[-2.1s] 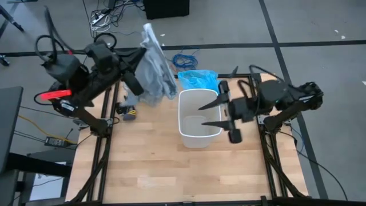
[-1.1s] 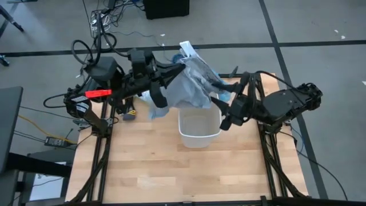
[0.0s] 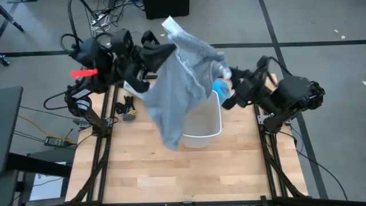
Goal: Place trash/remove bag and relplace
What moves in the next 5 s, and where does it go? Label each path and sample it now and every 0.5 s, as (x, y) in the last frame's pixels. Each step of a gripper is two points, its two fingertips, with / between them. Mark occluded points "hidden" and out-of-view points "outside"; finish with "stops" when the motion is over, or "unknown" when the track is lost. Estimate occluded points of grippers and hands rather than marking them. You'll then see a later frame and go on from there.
grey trash bag: (182, 77) (191, 67) (197, 68) (203, 70) (210, 75) (215, 78) (220, 83) (226, 86) (231, 87) (227, 89) (229, 94)
robot's left gripper: (174, 45)/(174, 45) (171, 42)/(171, 42) (192, 45)/(192, 45) (173, 52)/(173, 52) (184, 62)/(184, 62) (183, 74)/(183, 74) (194, 86)/(194, 86) (209, 86)/(209, 86) (231, 89)/(231, 89) (222, 90)/(222, 90) (221, 99)/(221, 99)
robot's right gripper: (222, 67)/(222, 67) (234, 55)/(234, 55) (240, 53)/(240, 53) (247, 48)/(247, 48) (248, 47)/(248, 47) (248, 48)/(248, 48) (248, 49)/(248, 49) (248, 53)/(248, 53) (250, 52)/(250, 52) (251, 50)/(251, 50) (252, 49)/(252, 49)

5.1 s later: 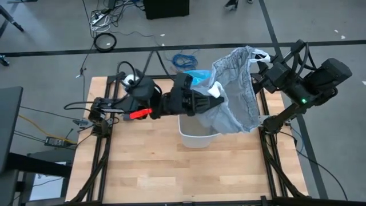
grey trash bag: (230, 96) (233, 96) (232, 95) (226, 95) (218, 96) (210, 94) (198, 94) (185, 93) (210, 88) (212, 82) (211, 84)
robot's left gripper: (223, 99)/(223, 99) (226, 105)/(226, 105) (226, 107)/(226, 107) (222, 118)/(222, 118) (207, 128)/(207, 128) (197, 93)/(197, 93) (192, 78)/(192, 78) (196, 69)/(196, 69) (214, 59)/(214, 59) (171, 41)/(171, 41) (195, 51)/(195, 51)
robot's right gripper: (251, 49)/(251, 49) (252, 50)/(252, 50) (252, 49)/(252, 49) (252, 49)/(252, 49) (252, 49)/(252, 49) (242, 57)/(242, 57) (219, 72)/(219, 72) (222, 60)/(222, 60) (240, 50)/(240, 50) stops

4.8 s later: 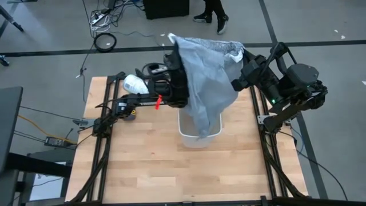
grey trash bag: (209, 80) (215, 90) (217, 100) (214, 100) (208, 101) (199, 103) (195, 111) (195, 116) (198, 118) (201, 119) (202, 121)
robot's left gripper: (176, 43)/(175, 43) (204, 60)/(204, 60) (219, 94)/(219, 94) (216, 110)/(216, 110) (206, 121)/(206, 121) (198, 121)/(198, 121) (190, 132)/(190, 132) (188, 135)/(188, 135) (199, 131)/(199, 131) (209, 110)/(209, 110) (210, 118)/(210, 118)
robot's right gripper: (241, 49)/(241, 49) (238, 54)/(238, 54) (238, 60)/(238, 60) (238, 60)/(238, 60) (233, 65)/(233, 65) (214, 83)/(214, 83) (215, 93)/(215, 93) (219, 108)/(219, 108) (225, 112)/(225, 112) stops

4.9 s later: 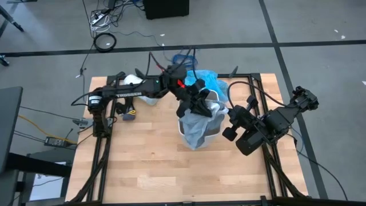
grey trash bag: (202, 121) (202, 121) (202, 122) (202, 124) (200, 124) (198, 122) (198, 122) (197, 121) (196, 120) (195, 119) (194, 121)
robot's left gripper: (211, 117)/(211, 117) (201, 117)/(201, 117) (200, 121)/(200, 121) (190, 129)/(190, 129) (181, 122)/(181, 122) (181, 121)/(181, 121) (178, 118)/(178, 118) (176, 113)/(176, 114) (176, 113)/(176, 113) (174, 113)/(174, 113) (173, 112)/(173, 112)
robot's right gripper: (225, 109)/(225, 109) (227, 121)/(227, 121) (233, 135)/(233, 135) (235, 136)/(235, 136) (233, 135)/(233, 135) (221, 142)/(222, 134) (220, 145)/(221, 136) (225, 149)/(226, 142) (215, 142)/(216, 135) (208, 139)/(209, 134) (202, 141)/(202, 141)

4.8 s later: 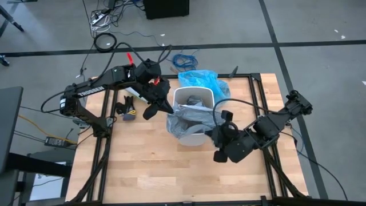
grey trash bag: (194, 119) (192, 125) (193, 125) (194, 124) (195, 125) (196, 125) (196, 125) (197, 116) (197, 108) stops
robot's left gripper: (173, 112)/(173, 112) (169, 113)/(169, 114) (163, 110)/(163, 110) (164, 108)/(164, 108) (165, 107)/(165, 107) (167, 106)/(167, 106) (167, 105)/(167, 105) (167, 103)/(167, 103) (165, 92)/(165, 92) (166, 90)/(166, 90) (166, 104)/(166, 104)
robot's right gripper: (206, 132)/(206, 132) (202, 152)/(202, 152) (210, 143)/(210, 143) (209, 158)/(208, 151) (216, 123)/(217, 115) (210, 114)/(211, 105) (206, 116)/(206, 108) (205, 106)/(205, 106) (210, 85)/(210, 85) (211, 86)/(211, 86) (208, 91)/(208, 91)

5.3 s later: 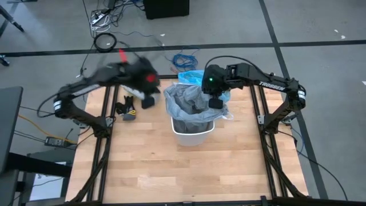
robot's left gripper: (160, 93)/(160, 93) (165, 74)/(165, 75) (168, 79)/(169, 82) (164, 84)/(166, 88) (167, 90)/(168, 94) (165, 88)/(165, 88) (160, 88)/(160, 89) (160, 64)/(161, 65) (162, 84)/(160, 89) (162, 87)/(160, 93) (164, 89)/(162, 94)

